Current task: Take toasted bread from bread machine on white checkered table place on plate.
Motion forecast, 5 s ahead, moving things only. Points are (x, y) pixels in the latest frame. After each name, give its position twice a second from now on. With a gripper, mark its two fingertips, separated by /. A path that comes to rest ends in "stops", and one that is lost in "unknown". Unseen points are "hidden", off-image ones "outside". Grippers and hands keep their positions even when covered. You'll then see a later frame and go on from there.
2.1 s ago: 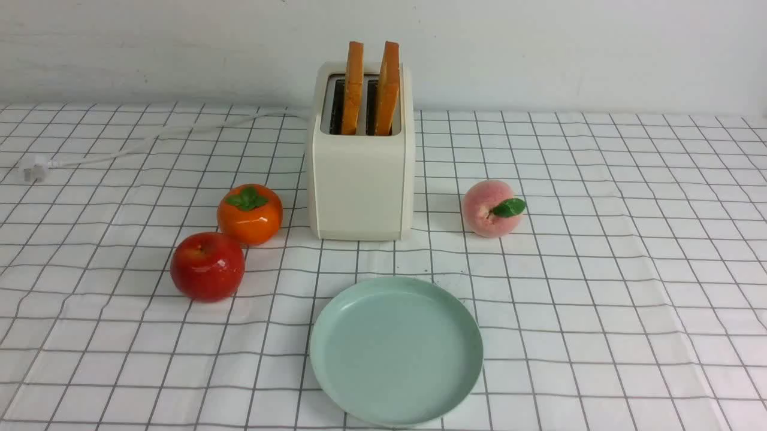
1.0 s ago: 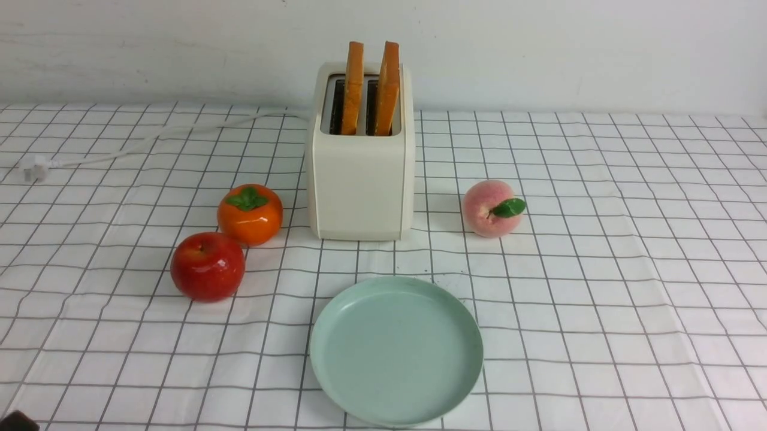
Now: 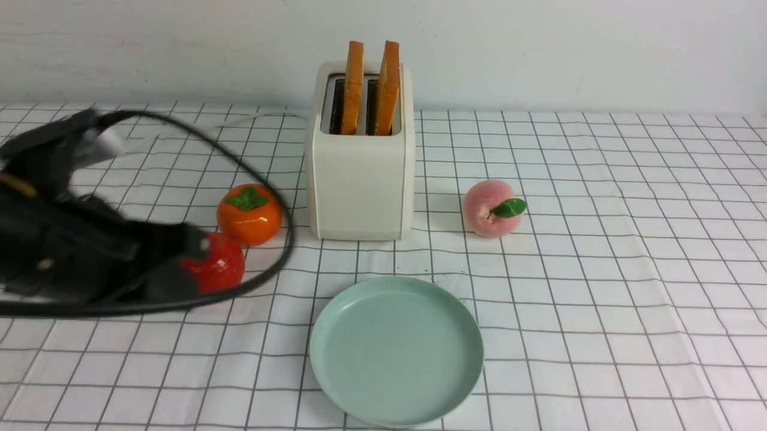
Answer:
toasted bread slice: (352, 93) (352, 93) (352, 93) (341, 66) (323, 20) (412, 225) (434, 345) (422, 338) (393, 344) stops
robot's left gripper: (194, 289)/(194, 289) (330, 68)/(349, 67) (344, 68)/(375, 66) (354, 79)/(365, 79) outside (401, 233)/(411, 232) (412, 309)/(420, 309) (400, 304)/(413, 306) (345, 255)/(390, 271) (332, 129)/(332, 129) (227, 189)/(227, 189)

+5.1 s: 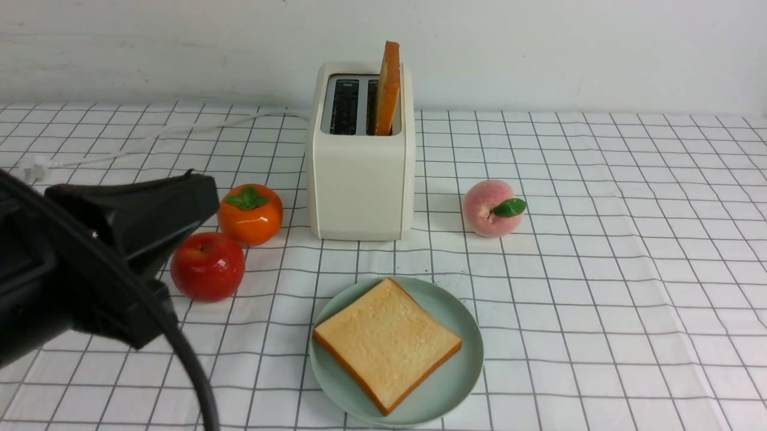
toasted bread slice: (387, 92) (387, 92) (387, 92) (387, 92) (387, 92) (389, 56) (392, 20) (558, 49) (540, 259) (378, 321) (384, 312)
robot's left gripper: (212, 191)/(212, 191) (180, 186)/(180, 186) (174, 180)/(174, 180) (194, 200)/(194, 200) (231, 248)/(231, 248) (232, 249)/(232, 249) (230, 246)/(230, 246) stops
robot's right gripper: outside outside (701, 354)/(704, 355) (463, 107)/(469, 107) (365, 82)/(404, 81) (380, 78)/(396, 77) outside outside (524, 289)/(535, 287) (401, 273)/(409, 272) (413, 280)/(420, 282)

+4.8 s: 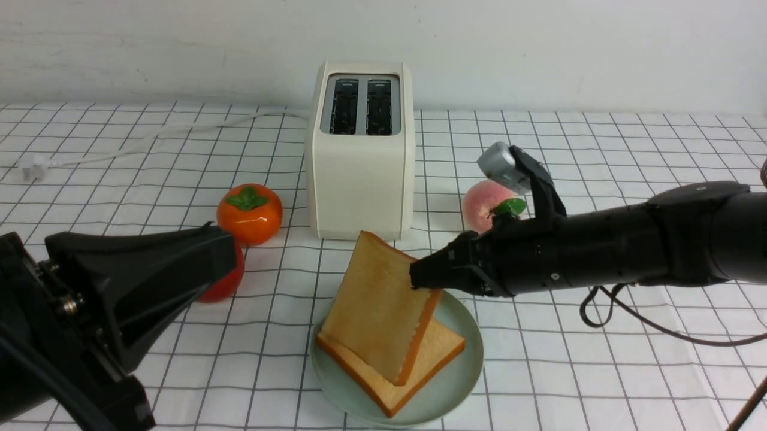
toasted bread slice: (379, 308) (391, 319) (401, 326) stops
robot's left gripper: (227, 243)/(229, 245) (227, 243)/(229, 245) (224, 238)/(226, 240) (111, 239)/(111, 239) (140, 422)/(140, 422) outside outside outside outside outside outside
robot's right gripper: (412, 275)/(418, 276) (410, 298)/(435, 298) (491, 289)/(524, 277) outside outside outside outside outside stops

